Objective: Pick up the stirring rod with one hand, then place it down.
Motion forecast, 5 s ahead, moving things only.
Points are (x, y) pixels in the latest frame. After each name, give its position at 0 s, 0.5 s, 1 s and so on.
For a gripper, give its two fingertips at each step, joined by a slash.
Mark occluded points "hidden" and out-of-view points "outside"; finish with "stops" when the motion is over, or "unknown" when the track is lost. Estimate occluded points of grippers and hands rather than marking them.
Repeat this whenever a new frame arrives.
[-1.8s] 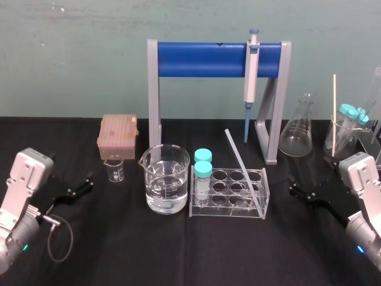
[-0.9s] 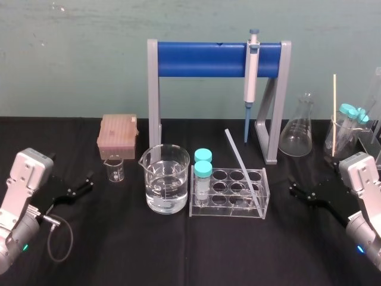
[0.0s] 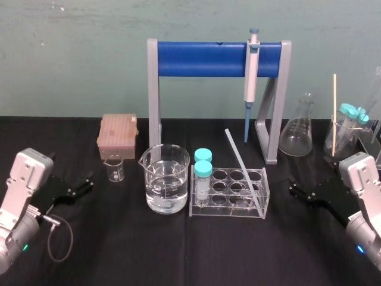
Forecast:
robot's right gripper: (289, 179)/(322, 162) (289, 179)/(322, 162) (287, 176)/(319, 159) (264, 171)/(293, 149) (241, 163)/(266, 139) (236, 150)/(259, 130) (229, 148)/(249, 133) (218, 159)/(236, 146) (217, 163)/(235, 149) (218, 161)/(234, 150) (223, 158)/(230, 153)

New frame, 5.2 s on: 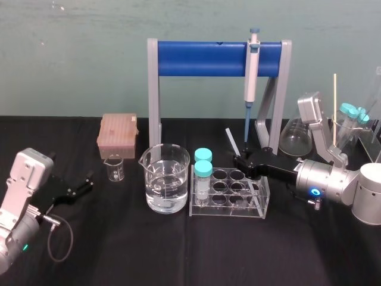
white stirring rod: (245, 172) (245, 172) (243, 151) (248, 100) (256, 108) (265, 117) (271, 123) stops
robot's right gripper: (225, 157)/(229, 154) (227, 157)/(229, 155) (228, 134)/(230, 132) (234, 81)/(236, 79) (259, 95)/(261, 93) (263, 104)/(266, 102) stops

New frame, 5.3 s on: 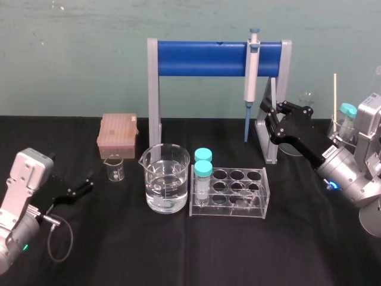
white stirring rod: (271, 123) (271, 123) (270, 123) (265, 127) (259, 135) (254, 144) (248, 155) (246, 165) (245, 170) stops
robot's right gripper: (262, 103)/(265, 102) (262, 103)/(265, 102) (262, 103)/(265, 102) (253, 106)/(256, 104) (245, 119)/(247, 117) (241, 128)/(243, 126) (233, 139)/(235, 137) (231, 148)/(232, 146) (230, 155)/(232, 153) (229, 155)/(232, 152) (222, 159)/(234, 147)

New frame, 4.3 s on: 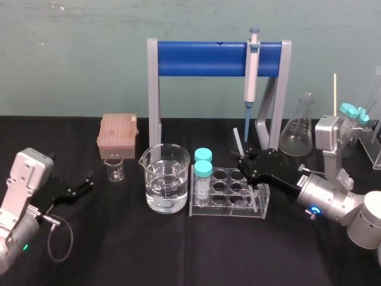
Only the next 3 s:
robot's right gripper: (230, 155)/(232, 153) (225, 157)/(233, 149) (220, 162)/(237, 145) (221, 124)/(242, 101) (262, 100)/(291, 84) (275, 150)/(303, 139) (271, 152)/(299, 141)

